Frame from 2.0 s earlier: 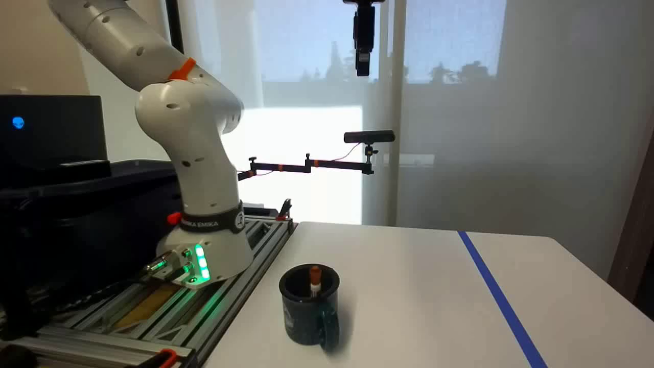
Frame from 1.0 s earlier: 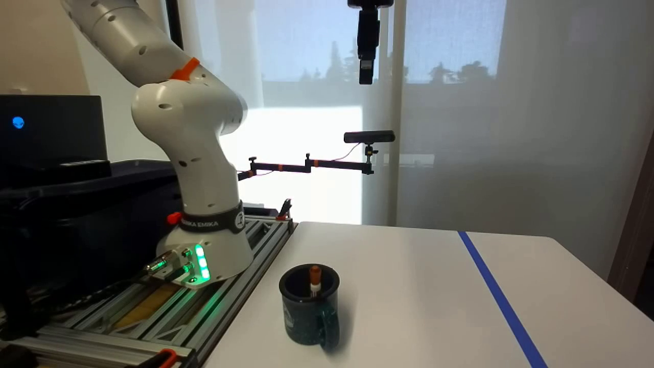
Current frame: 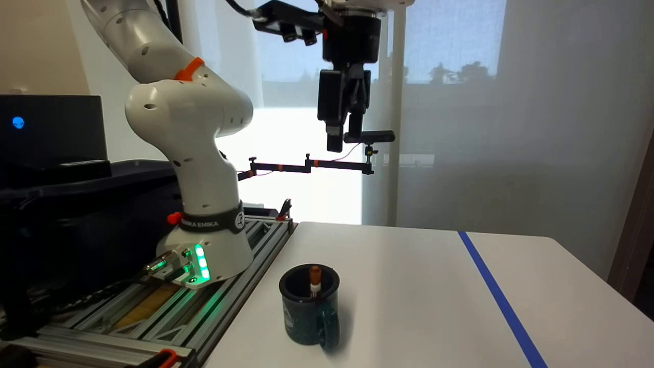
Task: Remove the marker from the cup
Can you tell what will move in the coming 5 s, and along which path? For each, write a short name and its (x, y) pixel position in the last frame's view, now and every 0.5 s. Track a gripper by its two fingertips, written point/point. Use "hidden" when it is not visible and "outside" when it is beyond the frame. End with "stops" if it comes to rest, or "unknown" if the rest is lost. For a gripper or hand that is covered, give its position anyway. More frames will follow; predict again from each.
gripper: (334, 153)/(353, 140) (346, 193)/(361, 172) (339, 221)/(354, 197) (304, 238)/(324, 212) (284, 244)/(307, 218) (300, 269)/(315, 239) (302, 280)/(314, 249) (298, 288)/(310, 257) (302, 293)/(312, 262) (310, 291)/(316, 271) (316, 289)/(320, 273)

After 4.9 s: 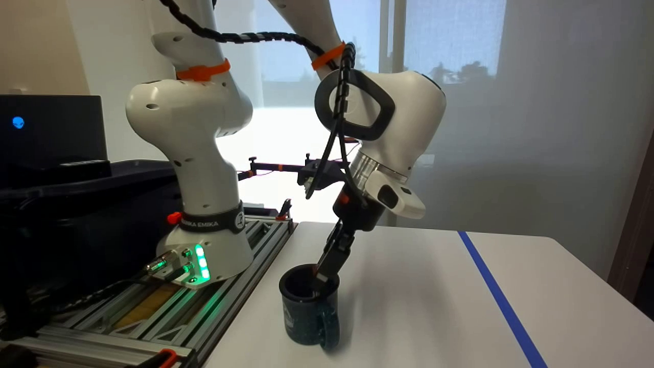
brown-capped marker: (315, 297) (319, 298) (320, 284) (335, 245) (390, 221) (442, 227) (449, 253) (434, 280) (423, 300) (413, 315) (409, 333)
gripper: (315, 289)/(319, 273) (319, 285)/(321, 279) (323, 277)/(324, 272) (323, 225)/(324, 223) (385, 198)/(385, 196) (431, 214)/(431, 209) (441, 239)/(440, 233) (420, 270)/(419, 263) (412, 286)/(410, 278) (403, 302)/(401, 293) (398, 319)/(395, 310)

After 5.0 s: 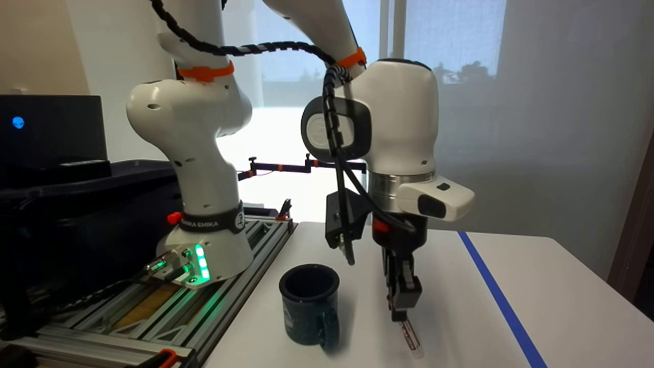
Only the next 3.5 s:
brown-capped marker: (409, 333) (404, 342) (404, 343) (397, 339) (398, 312) (400, 296) (401, 291) (402, 288)
gripper: (398, 319)/(395, 310) (395, 328)/(391, 319) (394, 329)/(391, 320) (396, 337)/(385, 305) (388, 312)/(381, 279) (369, 248)/(369, 227) (376, 223)/(376, 201) (379, 219)/(379, 197)

